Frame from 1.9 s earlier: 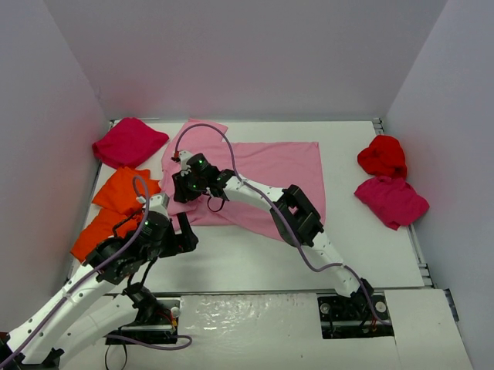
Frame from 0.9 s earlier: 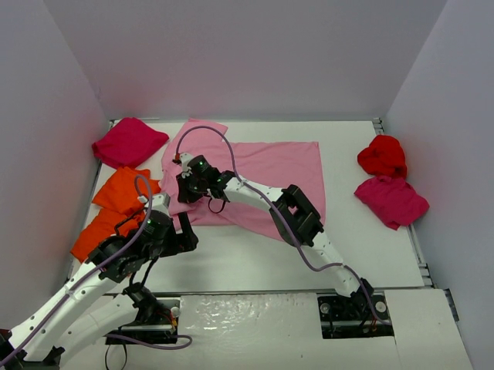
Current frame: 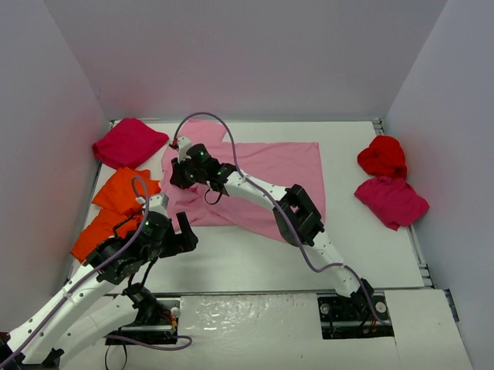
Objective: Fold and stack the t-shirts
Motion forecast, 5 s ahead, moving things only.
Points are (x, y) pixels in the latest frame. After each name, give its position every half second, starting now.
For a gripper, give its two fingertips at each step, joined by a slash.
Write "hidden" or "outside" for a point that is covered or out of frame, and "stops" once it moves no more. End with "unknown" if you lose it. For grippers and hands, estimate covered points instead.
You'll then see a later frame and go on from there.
robot's left gripper: (170, 243)/(196, 238) (169, 243)/(196, 238) (170, 244)/(196, 238) (169, 237)/(195, 233) (179, 228)/(205, 225) stops
robot's right gripper: (171, 182)/(173, 181) (161, 166)/(163, 165) (161, 183)/(178, 172) (229, 174)/(253, 170) (273, 240)/(294, 244) (292, 251)/(315, 258) (299, 242)/(318, 249) (306, 239)/(327, 247) (309, 237)/(325, 241) (306, 246)/(322, 253) (307, 248)/(322, 256)

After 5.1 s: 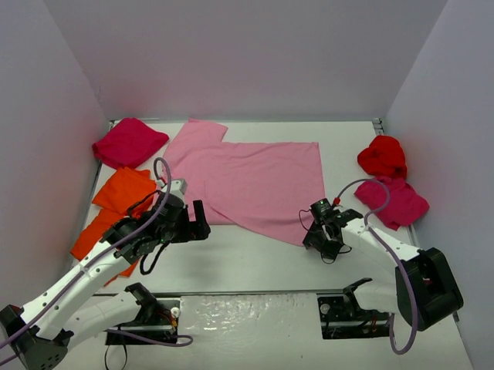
light pink t-shirt: (240, 182) (240, 182) (240, 181) (240, 180) (239, 179) (239, 178) (239, 174) stops
robot's right gripper: (307, 247)/(322, 255) (304, 233)/(317, 240) (303, 238)/(316, 245) (311, 242)/(313, 243) (313, 214)/(315, 216) (311, 197)/(313, 198) (319, 184)/(321, 184) (314, 173)/(316, 174) (313, 168)/(321, 172) (304, 167)/(315, 172) (301, 166)/(312, 171)

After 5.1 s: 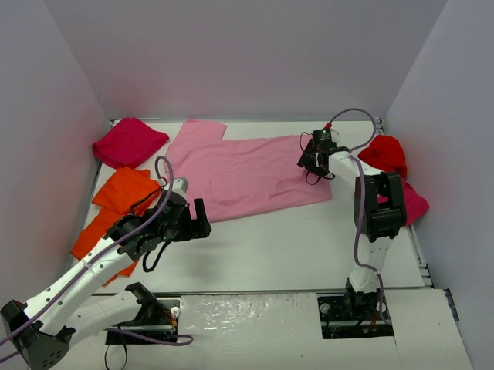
light pink t-shirt: (239, 172) (239, 172) (239, 172) (241, 171) (243, 169) (244, 168) (244, 168) (244, 168) (244, 168) (245, 171) (246, 185)
robot's left gripper: (184, 230)/(210, 228) (184, 230)/(210, 228) (184, 230)/(210, 228) (185, 230)/(210, 227) (185, 230)/(210, 227) (185, 230)/(210, 227) (208, 228)/(210, 228) (230, 216)/(232, 215) (230, 210)/(232, 209) (234, 212)/(236, 212) (202, 250)/(204, 249)
robot's right gripper: (301, 166)/(312, 171) (294, 165)/(305, 171) (292, 172)/(302, 176) (298, 179)/(303, 181) (304, 169)/(306, 170) (310, 167)/(317, 169) (317, 170)/(321, 171) (312, 187)/(314, 188) (309, 179)/(311, 180) (304, 184)/(306, 184) (316, 210)/(318, 210)

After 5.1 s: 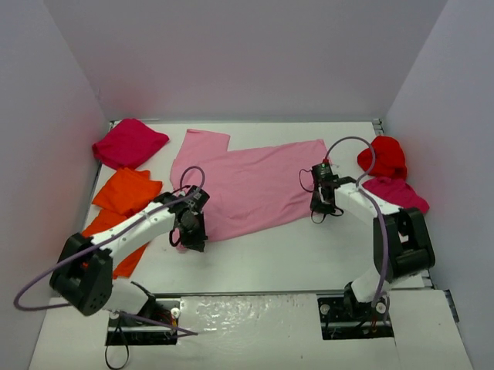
robot's left gripper: (201, 249)/(203, 249) (197, 238)/(199, 238) (197, 221)/(199, 220) (195, 229)/(197, 229) (190, 230)/(192, 230) (204, 237)/(206, 236) (191, 247)/(193, 246) (185, 243)/(187, 243) (205, 213)/(207, 213) (222, 185)/(224, 185) (222, 191)/(224, 191)
robot's right gripper: (316, 210)/(318, 211) (314, 203)/(317, 203) (315, 200)/(317, 200) (306, 198)/(308, 198) (307, 198)/(310, 199) (307, 202)/(310, 202) (315, 220)/(317, 220) (321, 212)/(323, 212) (299, 198)/(301, 199) (287, 183)/(289, 183) (282, 177)/(284, 177)

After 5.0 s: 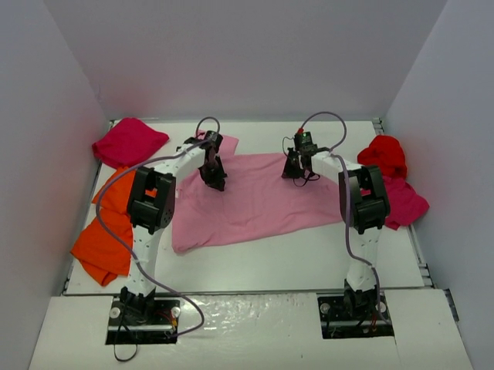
light pink t-shirt: (250, 194) (249, 196) (246, 202) (244, 211) (243, 230) (244, 235) (244, 234) (245, 233) (245, 232) (245, 231) (246, 228)
robot's left gripper: (222, 192)/(224, 191) (217, 198)/(219, 198) (215, 201)/(217, 200) (212, 207)/(214, 207) (211, 230)/(213, 230) (208, 233)/(210, 233) (194, 207)/(196, 206) (182, 210)/(184, 210) (188, 208)/(190, 208) stops
robot's right gripper: (282, 177)/(284, 177) (279, 179)/(281, 180) (277, 198)/(279, 198) (279, 208)/(281, 209) (277, 226)/(279, 226) (280, 230)/(282, 230) (266, 193)/(284, 193) (305, 185)/(307, 185) (297, 189)/(299, 190) (304, 184)/(306, 184) (326, 184)/(328, 184)

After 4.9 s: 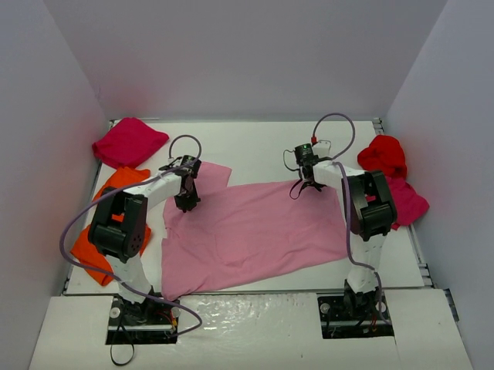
robot's left gripper: (188, 209)/(189, 208) (187, 209)/(189, 208) (181, 202)/(184, 201) (177, 186)/(181, 185) (178, 176)/(181, 175) (175, 178)/(179, 177) (175, 180)/(178, 179) (176, 184)/(179, 184) (172, 187)/(175, 186) (172, 188)/(175, 187) (174, 191)/(177, 190)
robot's right gripper: (320, 184)/(323, 184) (327, 184)/(329, 185) (314, 170)/(327, 173) (245, 162)/(259, 167) (215, 166)/(226, 171) (222, 168)/(236, 171) (223, 172)/(238, 174) (219, 174)/(233, 177) (209, 176)/(222, 178) (208, 190)/(210, 190) (206, 189)/(212, 188)

